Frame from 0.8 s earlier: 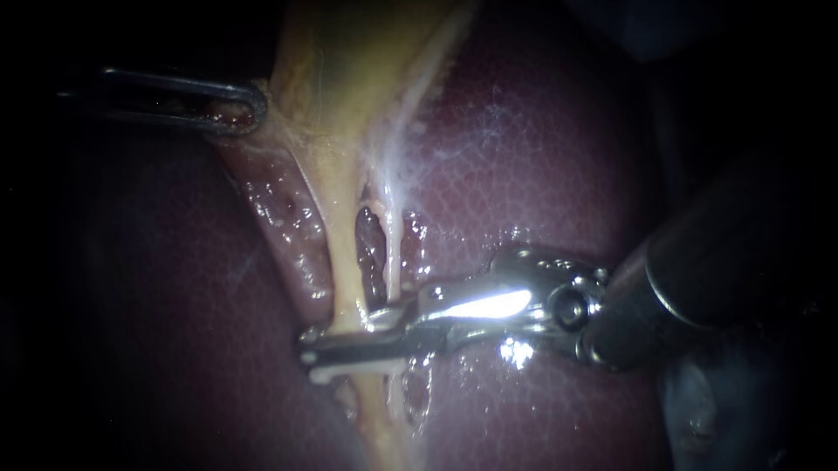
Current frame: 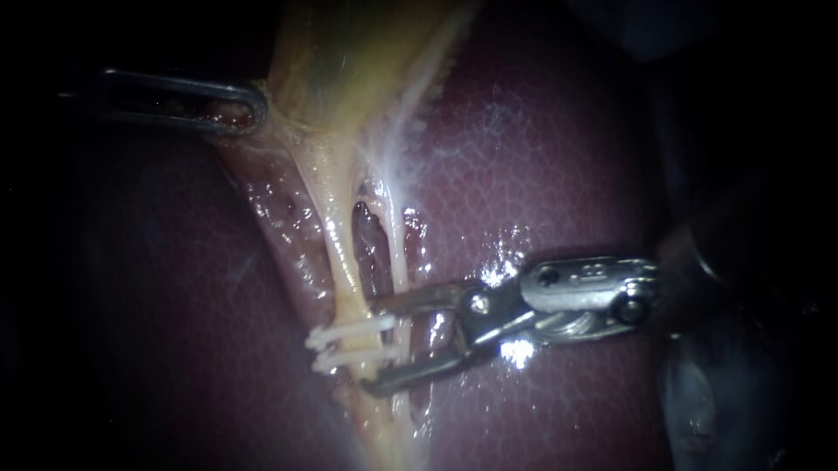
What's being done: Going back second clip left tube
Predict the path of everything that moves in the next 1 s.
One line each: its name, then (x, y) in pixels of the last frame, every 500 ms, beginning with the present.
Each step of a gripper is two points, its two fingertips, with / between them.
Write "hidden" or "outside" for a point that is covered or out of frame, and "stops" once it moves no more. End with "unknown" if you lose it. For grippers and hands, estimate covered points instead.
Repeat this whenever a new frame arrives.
left gripper: (266, 103)/(262, 116) (263, 103)/(259, 116) (279, 115)/(275, 128)
right gripper: (372, 306)/(364, 387) (481, 237)/(488, 326) (511, 225)/(517, 318)

